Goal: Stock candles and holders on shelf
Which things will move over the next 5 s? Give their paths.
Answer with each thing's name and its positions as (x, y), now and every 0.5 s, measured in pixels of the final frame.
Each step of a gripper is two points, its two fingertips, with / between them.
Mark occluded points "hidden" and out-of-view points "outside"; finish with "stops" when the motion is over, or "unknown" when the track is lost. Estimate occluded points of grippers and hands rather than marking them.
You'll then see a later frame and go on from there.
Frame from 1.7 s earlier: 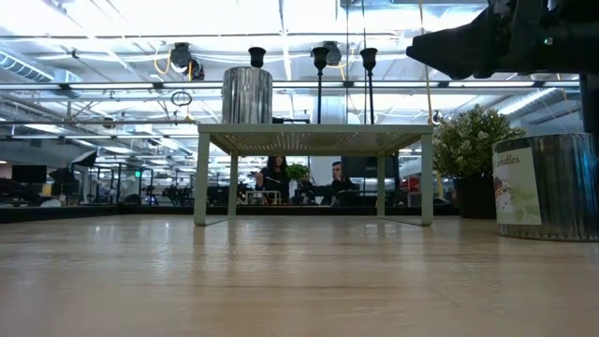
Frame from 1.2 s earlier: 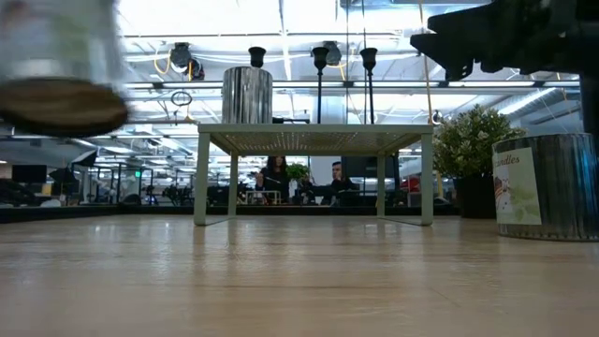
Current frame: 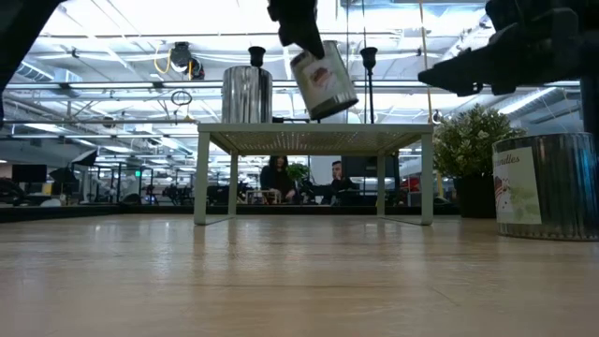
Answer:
ribbed silver candle jar with label: (324, 81) (317, 89) (310, 97) (308, 99) (314, 98) stops
ribbed silver candle jar with label: (547, 187) (547, 187) (547, 187) (547, 187) (547, 187) (548, 187) (556, 187) (523, 141) (422, 26) (394, 76) (385, 98)
robot's left gripper: (318, 55)/(318, 55) (317, 66)/(317, 64) (314, 75)/(314, 74) (319, 73)/(319, 71) (329, 56)/(329, 54) outside outside outside outside outside outside
robot's right gripper: (435, 73)/(421, 79) (439, 85)/(425, 87) (439, 81)/(424, 85) (475, 56)/(444, 70) (534, 85)/(489, 99) (587, 82)/(533, 102) outside/(568, 156) (566, 124)/(565, 124) outside (381, 71)/(381, 71) (371, 77)/(372, 79)

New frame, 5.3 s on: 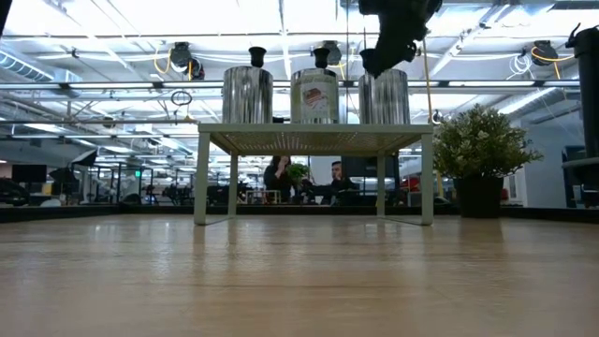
robot's left gripper: outside outside outside (146, 29)/(141, 25) (134, 46)/(130, 43) (138, 72)/(133, 69) (140, 82)/(135, 80) (141, 84)/(136, 82) stops
robot's right gripper: (371, 67)/(372, 71) outside/(404, 6) (442, 23)/(440, 28) (451, 66)/(448, 71) (450, 83)/(448, 86) (455, 102)/(454, 103) (461, 120)/(461, 120) (462, 114)/(462, 114) (463, 115)/(463, 115) (462, 111)/(462, 111) (460, 99)/(459, 99)

